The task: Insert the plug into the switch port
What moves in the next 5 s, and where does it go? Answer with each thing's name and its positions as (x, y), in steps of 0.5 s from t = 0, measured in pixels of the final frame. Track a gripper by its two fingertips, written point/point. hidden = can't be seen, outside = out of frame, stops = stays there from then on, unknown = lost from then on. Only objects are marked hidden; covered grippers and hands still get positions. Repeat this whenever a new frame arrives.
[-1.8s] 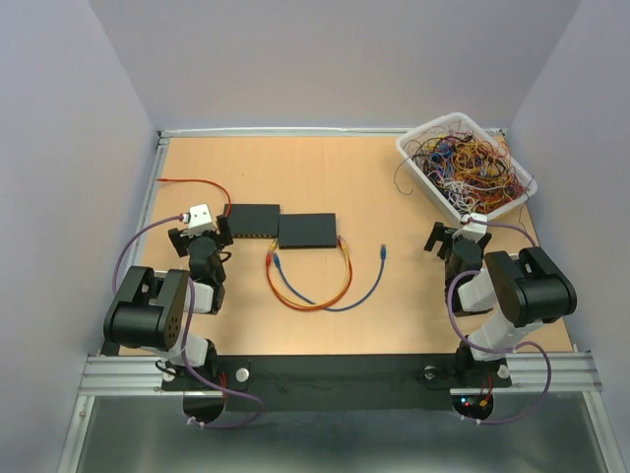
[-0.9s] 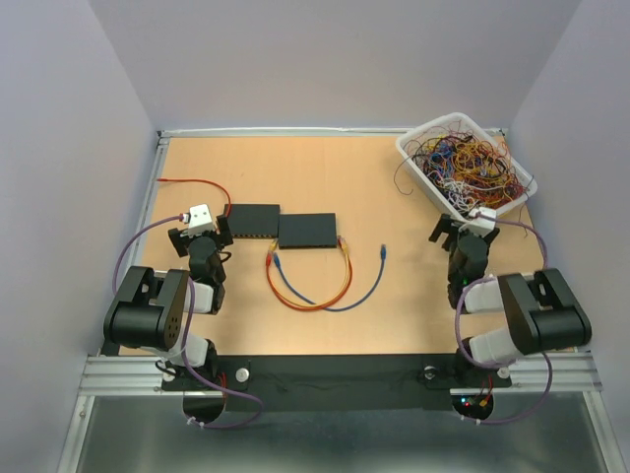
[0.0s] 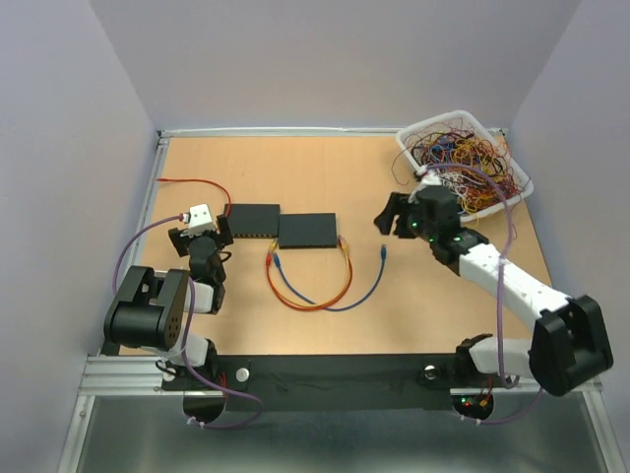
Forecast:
red ethernet cable: (309, 279) (309, 279) (309, 279) (309, 279) (309, 279) (311, 270) (314, 267) (316, 267) (315, 267) (317, 264) (320, 257)
yellow ethernet cable: (309, 277) (309, 277) (309, 277) (309, 277) (309, 277) (309, 267) (309, 263) stops
right gripper: (376, 223)/(397, 235) (375, 218)/(375, 253) (303, 237)/(312, 270) (264, 244)/(277, 276) (251, 248)/(266, 279) (247, 251)/(266, 281) (262, 249)/(278, 278) (274, 260)/(291, 287) (256, 250)/(273, 278) (263, 250)/(275, 272) (269, 256)/(279, 274)

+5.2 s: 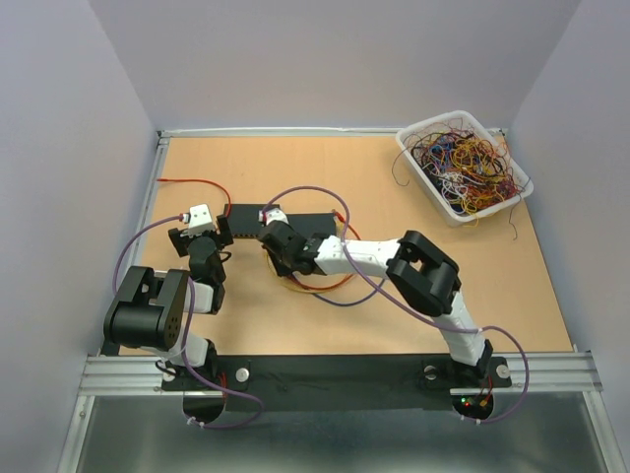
red ethernet cable: (321, 255) (344, 266) (348, 277) (338, 286) (329, 295) (334, 297) (345, 275) (356, 266) (358, 270) (366, 262) (373, 252)
blue ethernet cable: (338, 277) (344, 277) (344, 277) (344, 277) (344, 277) (344, 277) (344, 277) (344, 277) (345, 277) (348, 274) (354, 280)
left gripper: (174, 232)/(220, 218) (167, 208)/(209, 192) (181, 184)/(213, 175) (229, 211)/(250, 217) (277, 237)/(286, 258) (276, 236)/(286, 255) (267, 220)/(283, 237) (260, 170)/(283, 198) (285, 155)/(305, 184) (310, 169)/(323, 201) (298, 189)/(308, 224)
right gripper: (271, 258)/(280, 275) (307, 273)/(313, 278) (318, 280)/(322, 283) (317, 292)/(321, 296) (317, 304)/(320, 309) (319, 304)/(322, 310) (320, 268)/(322, 274) (321, 256)/(329, 271) (319, 273)/(324, 282) (327, 265)/(332, 273) (331, 255)/(336, 262)

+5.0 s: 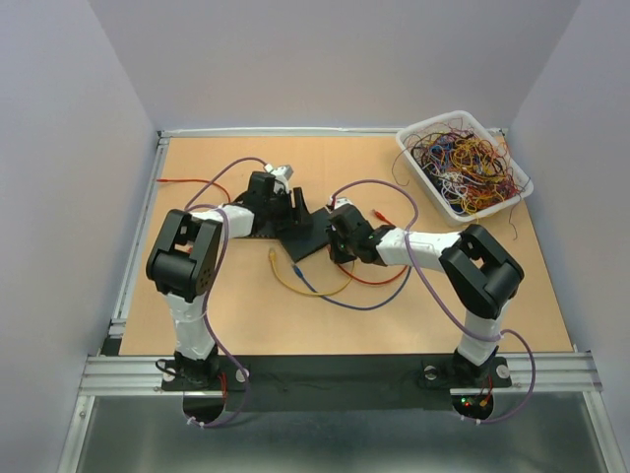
left gripper: (298, 189)/(308, 224) (292, 193)/(304, 228) (279, 172)/(297, 202) (274, 160)/(292, 190) (291, 175)/(299, 210) (298, 188)/(300, 224) (301, 191)/(301, 227) (306, 195)/(304, 231) stops
right gripper: (331, 255)/(336, 262) (338, 258)/(343, 265) (343, 267)/(348, 274) (339, 267)/(344, 274) (334, 265)/(339, 272) (328, 264)/(333, 271) (322, 264)/(327, 271) stops

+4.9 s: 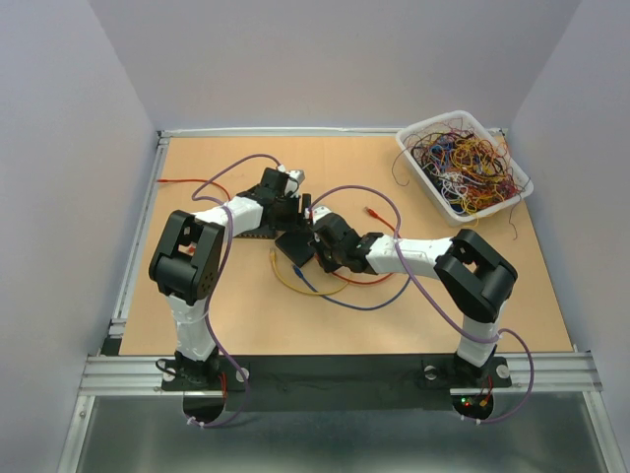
plain black network switch: (306, 236) (308, 235) (308, 234) (309, 232) (307, 228) (305, 224) (306, 224) (312, 229) (319, 244) stops
red ethernet cable: (361, 249) (361, 248) (361, 248) (362, 245) (362, 235) (362, 225) (363, 220) (365, 224) (373, 234) stops
left gripper: (308, 195)/(304, 231) (316, 196)/(304, 229) (316, 196)/(304, 229) (316, 197)/(304, 229) (312, 198)/(299, 230) (308, 199)/(294, 232) (308, 201)/(294, 234) (314, 205)/(300, 236) (331, 214)/(318, 246) (298, 194)/(296, 230) (269, 180)/(273, 217)
right gripper: (319, 263)/(325, 271) (322, 264)/(327, 271) (322, 264)/(327, 271) (324, 264)/(329, 271) (322, 257)/(327, 264) (320, 251)/(326, 257) (321, 248)/(327, 255) (325, 251)/(331, 258) (321, 235)/(335, 248) (292, 251)/(306, 274) (265, 252)/(282, 280)

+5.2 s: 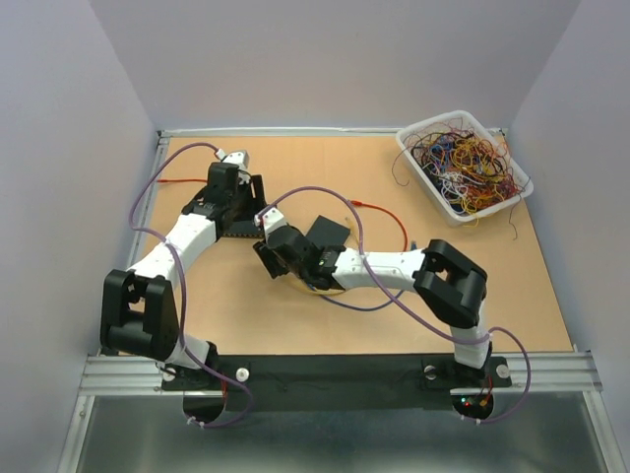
yellow ethernet cable: (320, 262) (320, 262) (320, 262) (320, 262) (323, 261) (333, 261) (337, 262) (346, 265) (373, 259) (392, 252) (389, 254)
left gripper: (258, 176)/(264, 213) (245, 170)/(252, 206) (242, 169)/(251, 203) (239, 169)/(252, 208) (185, 185)/(236, 171) (186, 184)/(237, 170) (237, 164)/(253, 203) (255, 169)/(271, 201) (271, 176)/(283, 210) (289, 189)/(292, 227) (308, 202)/(303, 240)
right gripper: (255, 247)/(274, 277) (247, 243)/(264, 270) (243, 243)/(259, 269) (260, 248)/(274, 271) (274, 255)/(282, 268) (286, 267)/(291, 274) (303, 270)/(308, 275) (314, 270)/(319, 276) (342, 264)/(347, 272) (360, 261)/(365, 269) (354, 262)/(359, 269)

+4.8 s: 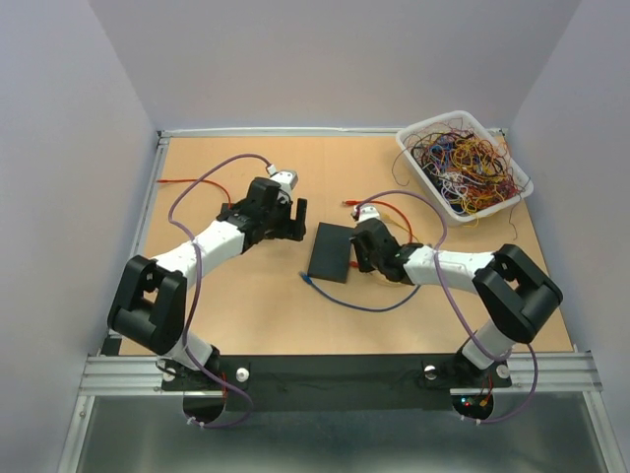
plain black network switch: (331, 252) (328, 252) (306, 260) (304, 261) stops
red ethernet cable: (382, 234) (379, 233) (362, 247) (359, 254) (357, 259) stops
yellow ethernet cable: (390, 254) (388, 253) (372, 262) (370, 270) (369, 276) (368, 273) stops
left gripper: (303, 200)/(299, 238) (315, 206)/(309, 242) (319, 209)/(313, 245) (318, 208)/(311, 244) (315, 206)/(308, 242) (313, 206)/(306, 241) (313, 206)/(306, 242) stops
right gripper: (356, 263)/(361, 271) (350, 259)/(355, 267) (332, 271)/(338, 279) (334, 278)/(340, 287) (336, 283)/(342, 292) (333, 279)/(339, 288) (330, 277)/(336, 286) stops

